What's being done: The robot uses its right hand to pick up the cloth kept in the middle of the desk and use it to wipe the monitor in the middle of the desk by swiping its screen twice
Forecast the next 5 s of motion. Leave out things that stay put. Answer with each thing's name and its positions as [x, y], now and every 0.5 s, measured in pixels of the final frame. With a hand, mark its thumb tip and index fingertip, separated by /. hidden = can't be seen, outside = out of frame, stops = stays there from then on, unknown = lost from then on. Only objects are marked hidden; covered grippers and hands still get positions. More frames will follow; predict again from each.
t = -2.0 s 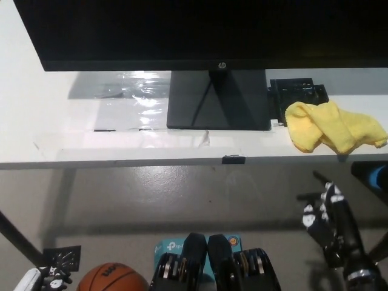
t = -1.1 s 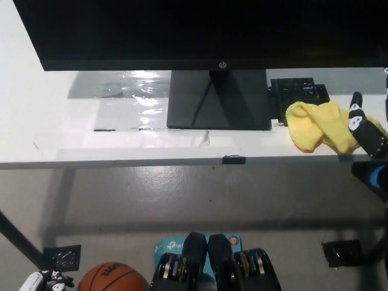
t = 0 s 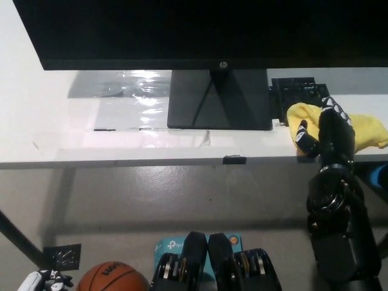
yellow cloth: [333, 129] [340, 127] [343, 129] [337, 134] [322, 137] [323, 121] [357, 48] [362, 4] [330, 6] [238, 26] [235, 26]
left robot hand: [51, 273]/[71, 278] [51, 272]/[71, 278] [52, 271]/[74, 277] [53, 271]/[75, 276] [55, 271]/[76, 278] [57, 278]/[76, 284] [56, 286]/[73, 290] outside outside outside outside
right robot hand: [304, 121]/[323, 99] [331, 131]/[345, 103] [338, 130]/[344, 113] [332, 131]/[338, 117] [324, 130]/[331, 117] [332, 108]/[334, 94] [369, 38]/[383, 19] outside outside [252, 2]/[261, 0] [250, 1]/[256, 0]

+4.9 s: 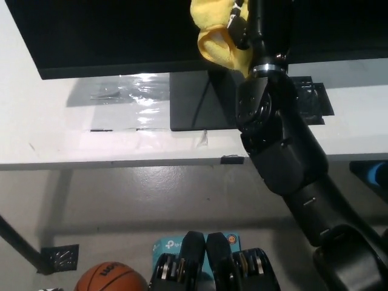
yellow cloth: [223, 28] [267, 19] [325, 17] [373, 22] [366, 26] [323, 25] [244, 23] [200, 24] [222, 40] [290, 76] [326, 106]
black HP monitor: [207, 47] [210, 47] [215, 47] [213, 48] [209, 48] [207, 48] [210, 48] stops
right robot hand: [239, 1]/[245, 0] [279, 1]/[287, 0] [327, 0]/[335, 0] outside [382, 9]/[384, 0] [342, 2]/[351, 0] [260, 0]/[268, 0] [214, 1]/[221, 0] [235, 18]/[241, 2] [302, 53]/[305, 35] [336, 87]/[340, 68]

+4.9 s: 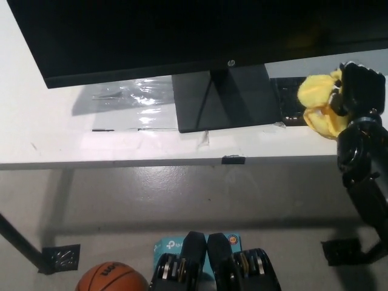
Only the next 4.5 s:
yellow cloth: [327, 104] [323, 112] [320, 119] [323, 120] stops
right robot hand: [338, 84]/[341, 67] [327, 98]/[332, 71] [320, 109]/[327, 72] [331, 102]/[338, 62] [329, 127]/[336, 87] [299, 204]/[301, 173] [297, 229]/[292, 205] [279, 233]/[275, 207] [279, 237]/[271, 217] [279, 234]/[270, 213]

